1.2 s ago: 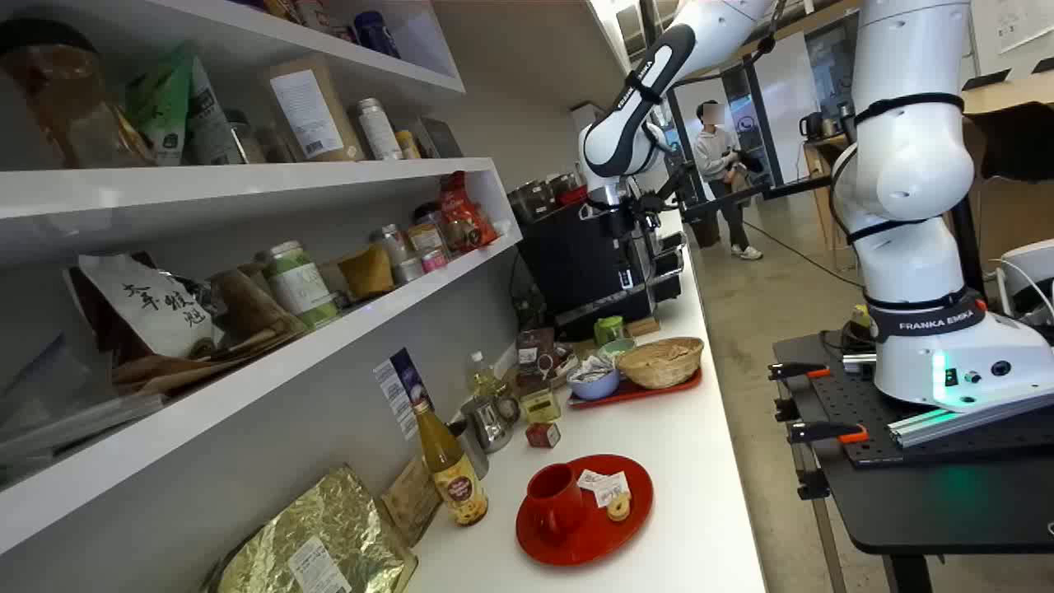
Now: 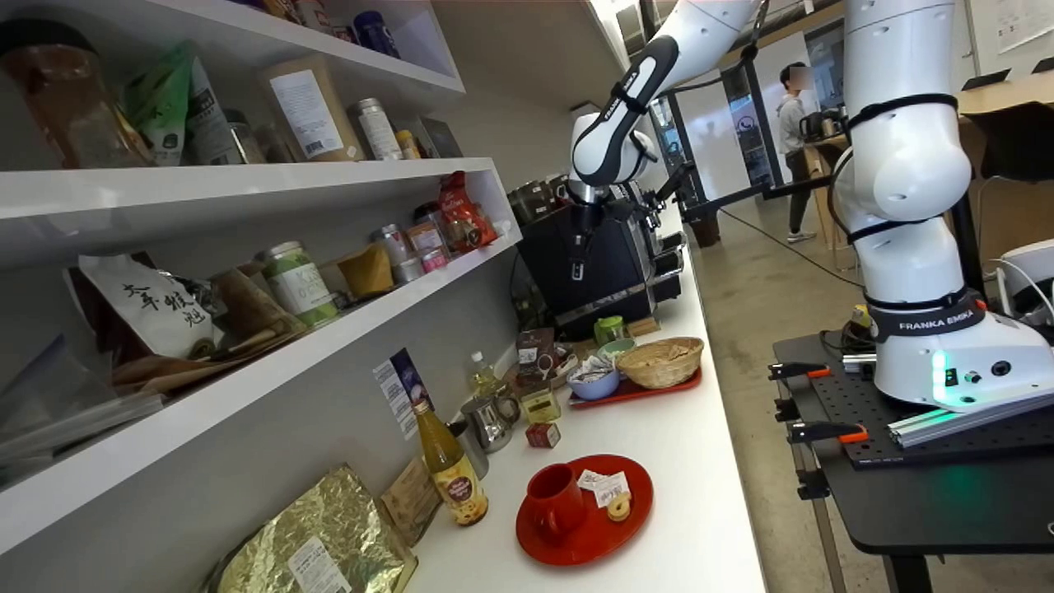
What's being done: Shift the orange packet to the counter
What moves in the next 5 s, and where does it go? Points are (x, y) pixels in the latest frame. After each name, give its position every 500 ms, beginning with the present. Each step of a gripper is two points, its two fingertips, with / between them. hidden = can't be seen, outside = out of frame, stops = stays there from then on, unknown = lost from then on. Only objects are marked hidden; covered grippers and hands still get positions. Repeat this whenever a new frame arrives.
orange Tim Hortons packet: (464, 212) (464, 212) (464, 212) (464, 212) (464, 212) (464, 213) (464, 214) (495, 247) (531, 286) (561, 333) (584, 391)
gripper: (586, 270)/(579, 280) (534, 239)/(524, 252) (506, 206)/(494, 219) (492, 193)/(476, 206) (478, 210)/(462, 222) (467, 224)/(461, 228) (468, 225)/(468, 225) (498, 220)/(498, 221) (541, 274)/(541, 274) (581, 349)/(582, 349) (605, 401)/(607, 401)

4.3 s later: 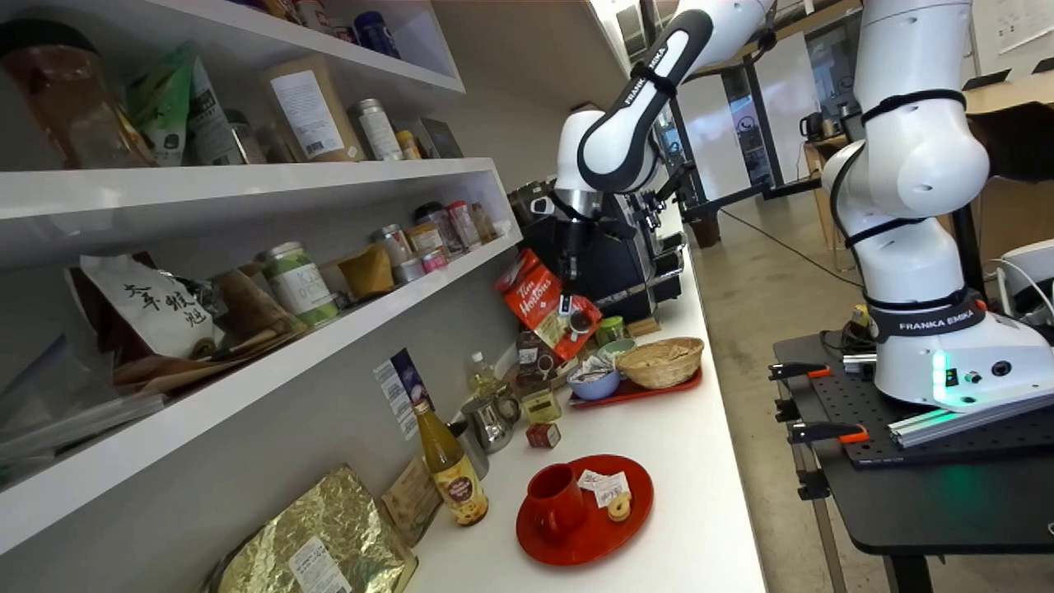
orange Tim Hortons packet: (550, 306) (573, 364) (596, 422) (586, 475) (570, 527) (549, 559) (540, 565) (548, 565) (566, 568) stops
gripper: (562, 314)/(562, 314) (601, 379)/(602, 380) (616, 430)/(617, 430) (613, 488)/(614, 488) (592, 537)/(593, 538) (580, 584)/(582, 585) outside outside outside (610, 532)/(665, 559) (662, 454)/(712, 470)

